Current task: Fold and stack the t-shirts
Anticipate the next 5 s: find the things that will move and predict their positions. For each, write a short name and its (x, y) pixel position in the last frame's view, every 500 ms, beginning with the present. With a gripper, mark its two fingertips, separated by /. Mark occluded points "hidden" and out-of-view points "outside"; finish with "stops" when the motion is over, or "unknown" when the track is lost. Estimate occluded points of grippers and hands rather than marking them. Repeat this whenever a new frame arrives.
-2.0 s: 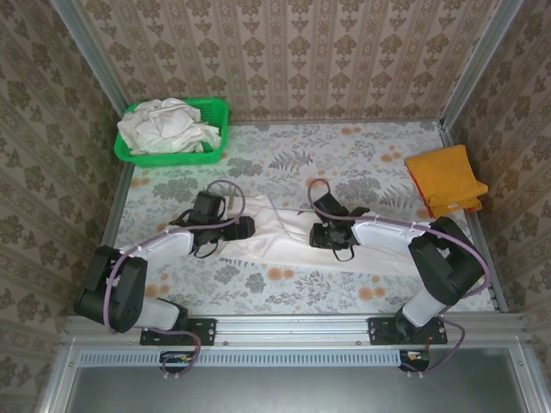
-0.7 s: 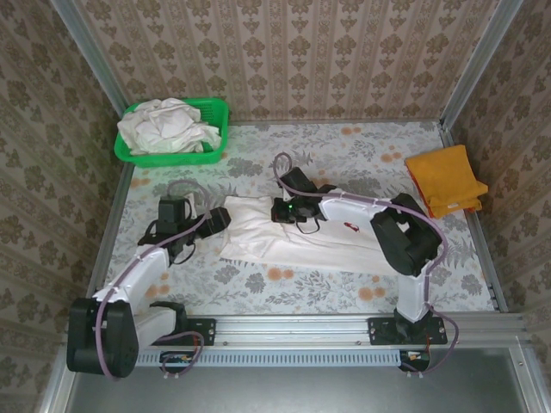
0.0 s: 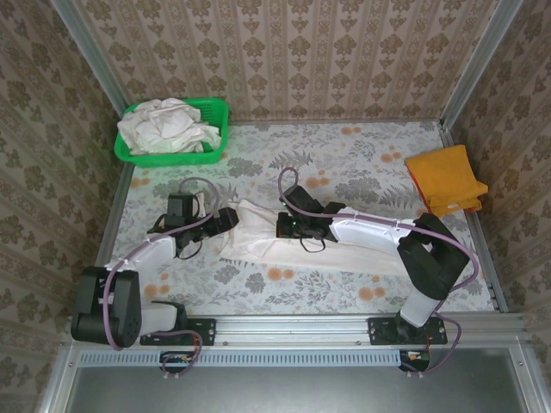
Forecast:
white t-shirt with red print: (320, 240) (320, 240) (320, 240) (321, 240) (321, 235) (318, 222) (316, 210) (304, 207) (288, 210) stops
robot's left gripper: (214, 226)/(235, 218) (234, 225)/(248, 221) (235, 234)/(244, 232) (246, 231)/(254, 229) (239, 235)/(248, 232) (247, 178)/(258, 178) (258, 159)/(271, 158) (244, 140)/(268, 139) (224, 184)/(250, 182) (237, 208)/(263, 209) (235, 227)/(261, 230)
robot's right gripper: (281, 228)/(281, 228) (284, 235)/(284, 235) (281, 229)/(296, 230) (277, 215)/(281, 216) (280, 218)/(292, 220) (327, 209)/(348, 215) (334, 230)/(354, 235) (320, 242)/(340, 245) (281, 247)/(300, 247) (282, 199)/(301, 197) (273, 174)/(283, 176)

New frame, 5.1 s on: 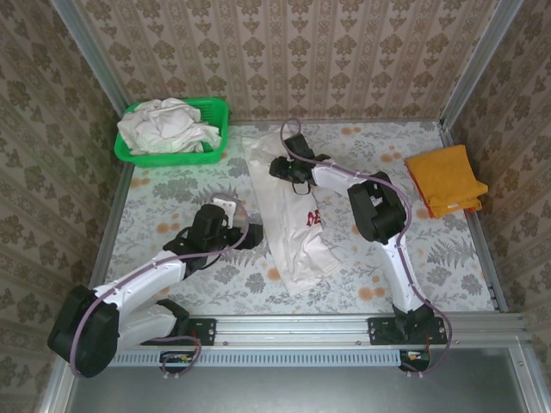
white t-shirt with red print: (288, 212) (306, 206) (310, 204) (312, 202) (313, 201) (313, 201) (313, 202) (313, 205) (314, 198) (313, 189) (313, 185)
robot's left gripper: (233, 224)/(259, 228) (234, 229)/(260, 233) (232, 217)/(258, 222) (231, 196)/(256, 220) (245, 214)/(260, 244) (246, 228)/(257, 259) stops
robot's right gripper: (275, 170)/(286, 173) (300, 163)/(312, 169) (307, 165)/(332, 171) (334, 178)/(361, 181) (316, 230)/(339, 208) (312, 280)/(316, 258) (312, 282)/(314, 268) (314, 277)/(314, 277) (316, 256)/(316, 256) (320, 216)/(320, 216) (320, 192)/(320, 192)

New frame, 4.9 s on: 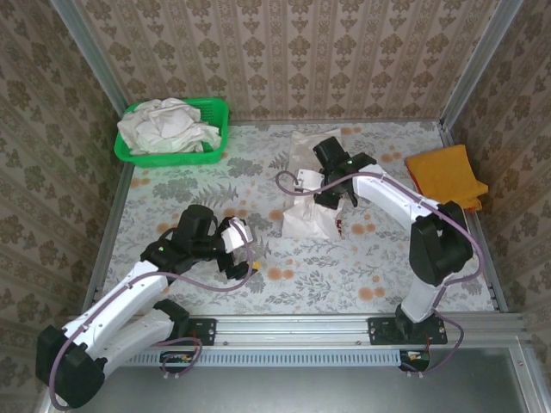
robot's left gripper: (249, 232)/(258, 263) (248, 231)/(258, 263) (248, 231)/(258, 263) (248, 231)/(258, 262) (248, 230)/(258, 262) (248, 231)/(258, 262) (248, 231)/(258, 262) (248, 231)/(258, 262) (248, 228)/(258, 259) (244, 221)/(258, 251) (244, 221)/(258, 251)
robot's right gripper: (319, 196)/(319, 196) (320, 188)/(320, 188) (320, 188)/(320, 187) (318, 183)/(318, 183) (315, 186)/(322, 171) (314, 177)/(326, 169) (339, 180)/(351, 182) (341, 185)/(341, 185) (340, 174)/(340, 174) (329, 177)/(348, 174) (308, 228)/(312, 209)

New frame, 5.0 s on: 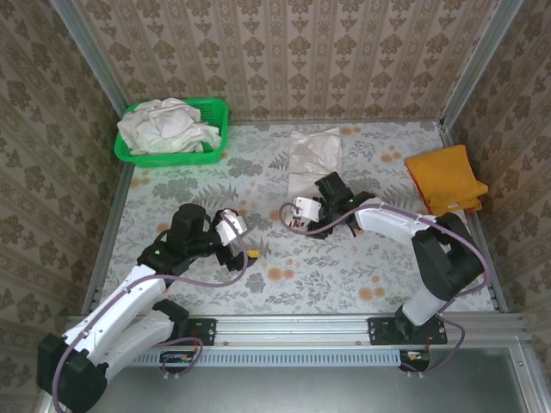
white t-shirt with red print: (315, 179) (315, 185) (314, 196) (310, 211) (310, 216) (311, 220) (313, 215) (311, 212) (312, 212) (314, 207) (314, 206)
robot's left gripper: (244, 221)/(258, 251) (243, 221)/(258, 250) (233, 214)/(259, 219) (258, 199)/(271, 194) (284, 205)/(288, 204) (285, 207)/(286, 207) stops
robot's right gripper: (308, 229)/(312, 211) (312, 224)/(312, 220) (311, 238)/(311, 238) (307, 256)/(307, 256) (315, 263)/(315, 263) (315, 256)/(315, 256) (313, 213)/(313, 213) (310, 192)/(310, 192) (313, 188)/(313, 188) (312, 186)/(312, 186) (309, 184)/(321, 162)

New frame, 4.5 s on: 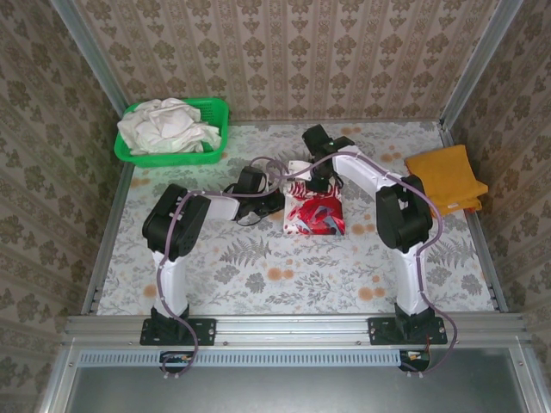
white t-shirt with red print: (314, 206) (314, 206) (314, 206) (314, 206) (315, 205) (315, 204) (315, 205) (314, 206) (340, 197) (380, 188) (397, 180)
robot's left gripper: (286, 205)/(286, 205) (282, 206)/(282, 206) (264, 195)/(283, 190) (288, 194)/(292, 193) (287, 192)/(287, 192) (288, 193)/(289, 193) (289, 193)/(289, 193) (276, 195)/(299, 190) (258, 185)/(285, 184) (262, 183)/(288, 189) (261, 184)/(287, 193)
robot's right gripper: (311, 186)/(311, 185) (311, 176)/(327, 156) (342, 175)/(361, 178) (333, 183)/(339, 186) (330, 175)/(334, 178) (326, 195)/(343, 202) (314, 204)/(327, 207) (321, 207)/(322, 207) (352, 189)/(353, 189) (394, 173)/(395, 173) (418, 157)/(420, 156)

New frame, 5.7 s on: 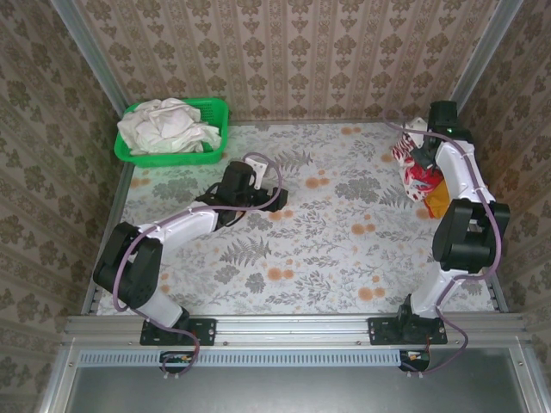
white t-shirt with red print: (421, 169) (420, 171) (418, 174) (419, 174) (421, 172) (423, 162) (425, 158) (423, 167) (411, 172) (378, 180) (362, 183)
robot's right gripper: (428, 154)/(429, 153) (421, 165)/(422, 164) (417, 171)/(439, 156) (422, 166)/(450, 154) (427, 170)/(437, 168) (430, 162)/(431, 162) (438, 145)/(440, 144) (435, 160)/(436, 159) (417, 163)/(418, 163) (383, 182)/(384, 182) (382, 175)/(383, 175)

